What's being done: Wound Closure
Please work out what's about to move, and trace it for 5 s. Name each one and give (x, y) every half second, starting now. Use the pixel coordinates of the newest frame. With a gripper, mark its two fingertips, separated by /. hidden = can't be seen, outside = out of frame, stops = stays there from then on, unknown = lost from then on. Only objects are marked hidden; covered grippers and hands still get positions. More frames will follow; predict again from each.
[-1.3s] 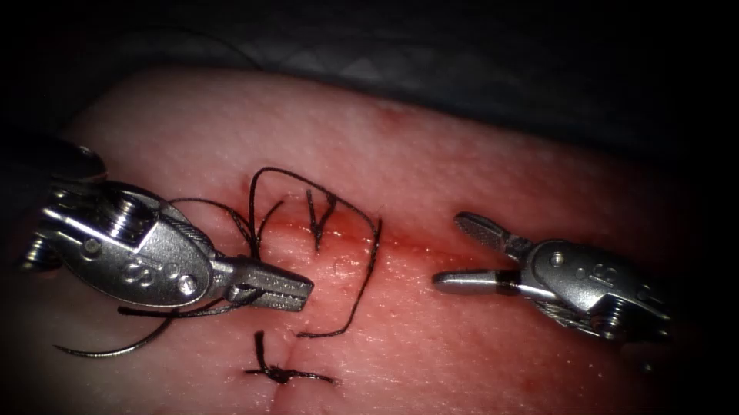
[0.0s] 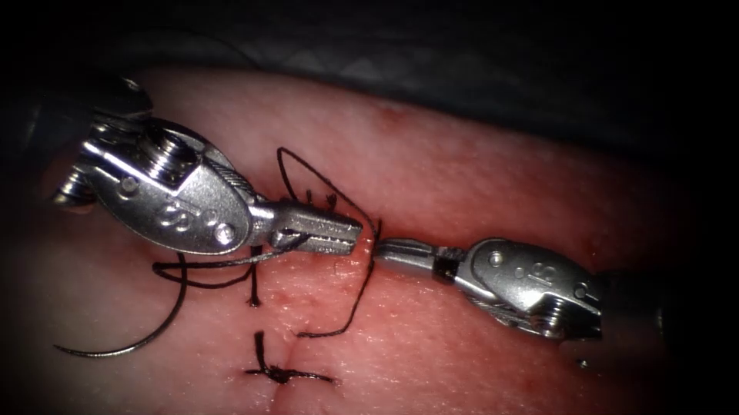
black suture thread: (275, 244) (276, 249) (276, 253) (282, 254) (290, 255) (296, 256) (298, 253) (296, 249) (293, 248) (289, 248) (283, 258)
left gripper: (360, 229)/(353, 249) (376, 259)/(368, 279) (379, 286)/(370, 307) (377, 294)/(369, 314) (370, 291)/(363, 310) (374, 274)/(369, 291) (393, 226)/(388, 241) (398, 191)/(394, 206) (390, 191)/(385, 206) (382, 192)/(377, 207) (360, 211)/(356, 225)
right gripper: (379, 244)/(375, 255) (306, 221)/(304, 231) (264, 205)/(262, 215) (270, 185)/(268, 195) (298, 158)/(296, 169) (331, 148)/(330, 160) (363, 178)/(362, 190) (366, 215)/(371, 235) (346, 232)/(364, 273) (325, 250)/(356, 311) (303, 276)/(337, 337)

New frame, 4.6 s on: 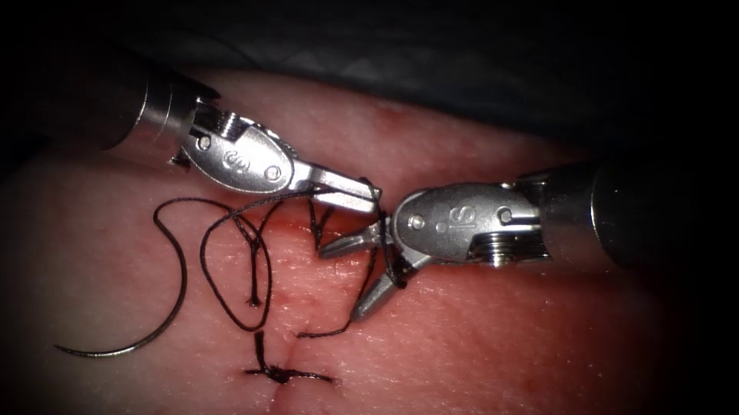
black suture thread: (289, 248) (281, 260) (274, 270) (272, 272) (269, 274) (258, 276) (263, 286) (277, 284) (280, 283) stops
left gripper: (380, 193)/(375, 207) (356, 216)/(351, 230) (335, 237)/(330, 251) (328, 250)/(323, 264) (321, 263)/(317, 277) (297, 300)/(292, 314) (292, 365)/(284, 382) (278, 408)/(269, 411) outside outside outside
right gripper: (321, 254)/(354, 318) (298, 281)/(332, 341) (284, 303)/(316, 356) (305, 303)/(327, 338) (326, 303)/(339, 321) (344, 278)/(352, 288) (360, 231)/(367, 240) (368, 188)/(374, 198) (369, 174)/(373, 184) (368, 167)/(370, 177) (367, 161)/(368, 171)

